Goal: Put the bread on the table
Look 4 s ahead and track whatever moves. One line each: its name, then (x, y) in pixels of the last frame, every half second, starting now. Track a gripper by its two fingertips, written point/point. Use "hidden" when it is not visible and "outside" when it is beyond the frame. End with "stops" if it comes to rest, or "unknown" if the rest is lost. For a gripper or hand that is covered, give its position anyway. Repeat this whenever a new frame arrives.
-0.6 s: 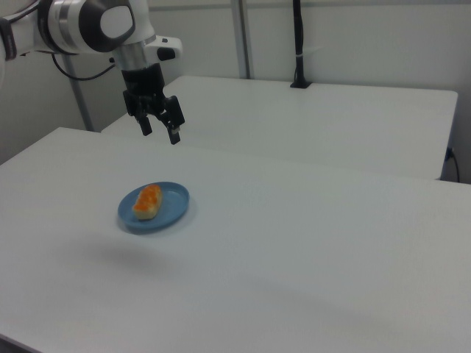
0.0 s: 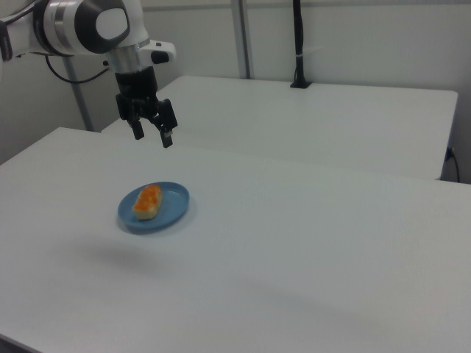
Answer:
orange-topped bread roll: (148, 201) (148, 201) (148, 201) (148, 201) (152, 201) (159, 199) (167, 197) (175, 219) (183, 253)
black robot gripper: (139, 138)/(168, 146) (131, 138)/(160, 145) (126, 150)/(155, 156) (126, 180)/(155, 182) (131, 195)/(159, 196) (141, 194)/(167, 198) (151, 192)/(175, 200) (160, 208)/(187, 215) (169, 233)/(201, 238)

